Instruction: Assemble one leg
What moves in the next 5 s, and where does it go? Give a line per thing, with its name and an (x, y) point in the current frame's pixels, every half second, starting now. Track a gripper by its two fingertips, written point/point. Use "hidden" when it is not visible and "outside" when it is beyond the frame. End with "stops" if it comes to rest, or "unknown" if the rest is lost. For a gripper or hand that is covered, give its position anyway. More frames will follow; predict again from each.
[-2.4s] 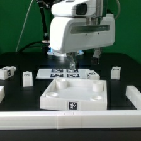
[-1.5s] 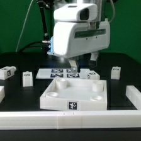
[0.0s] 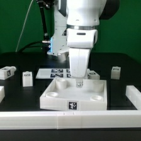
white square tabletop: (75, 95) (75, 95) (74, 96) (73, 98) (75, 98) (82, 99) (90, 99) (100, 100) (106, 101) stops
gripper: (80, 86)/(81, 78) (77, 91)/(79, 82) (77, 89)/(79, 85) (78, 87)/(78, 87) (77, 88)/(77, 87) (76, 88)/(76, 88) (82, 89)/(82, 88) (92, 91)/(92, 90) (97, 91)/(97, 90) (97, 93)/(96, 89) (98, 96)/(95, 86)

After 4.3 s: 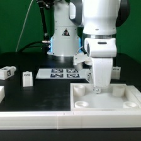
gripper: (97, 91)/(97, 90) (98, 95)/(95, 87) (98, 95)/(95, 86) (100, 77)/(99, 70) (96, 77)/(102, 71) (93, 75)/(110, 72) (100, 74)/(121, 73) (105, 71)/(125, 72) (103, 69)/(123, 70) (102, 68)/(122, 69) (104, 66)/(122, 68)

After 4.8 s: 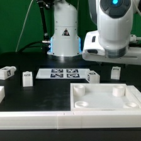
white table leg: (116, 73) (116, 73) (116, 73) (115, 73) (114, 71) (113, 62) (114, 59) (107, 60) (111, 59) (116, 62) (120, 63)
gripper: (104, 66)/(123, 67) (104, 70)/(122, 72) (107, 72)/(125, 73) (112, 72)/(120, 73) (112, 72)/(120, 73) (109, 58)/(118, 58) (112, 59)/(121, 59) (104, 60)/(113, 60) (106, 57)/(115, 56) (109, 60)/(118, 60) (115, 61)/(125, 60)

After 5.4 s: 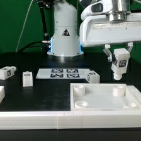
white table leg: (120, 63) (121, 63) (128, 73) (134, 83) (137, 87) (137, 86) (138, 86) (137, 86) (136, 86) (136, 89) (136, 92)
gripper: (115, 61)/(125, 60) (115, 59)/(126, 59) (116, 62)/(127, 62) (125, 81)/(137, 80) (134, 84)/outside (133, 83)/outside (134, 83)/outside (132, 83)/outside (131, 82)/outside (130, 86)/(140, 84) (131, 89)/outside

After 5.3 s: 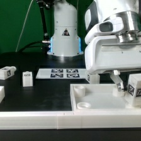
gripper: (130, 90)/outside (123, 91)/outside (122, 92)/outside (127, 89)/outside (124, 89)/outside (129, 89)/outside (132, 88)/outside (130, 87)/outside (130, 86)/outside (126, 85)/outside (121, 87)/outside

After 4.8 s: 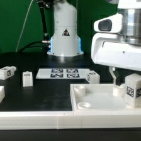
gripper: (122, 85)/outside (121, 88)/outside (122, 91)/outside (129, 90)/outside (128, 90)/outside (128, 88)/outside (129, 87)/(138, 92) (127, 87)/(140, 93) (121, 87)/outside (123, 90)/outside (124, 92)/outside

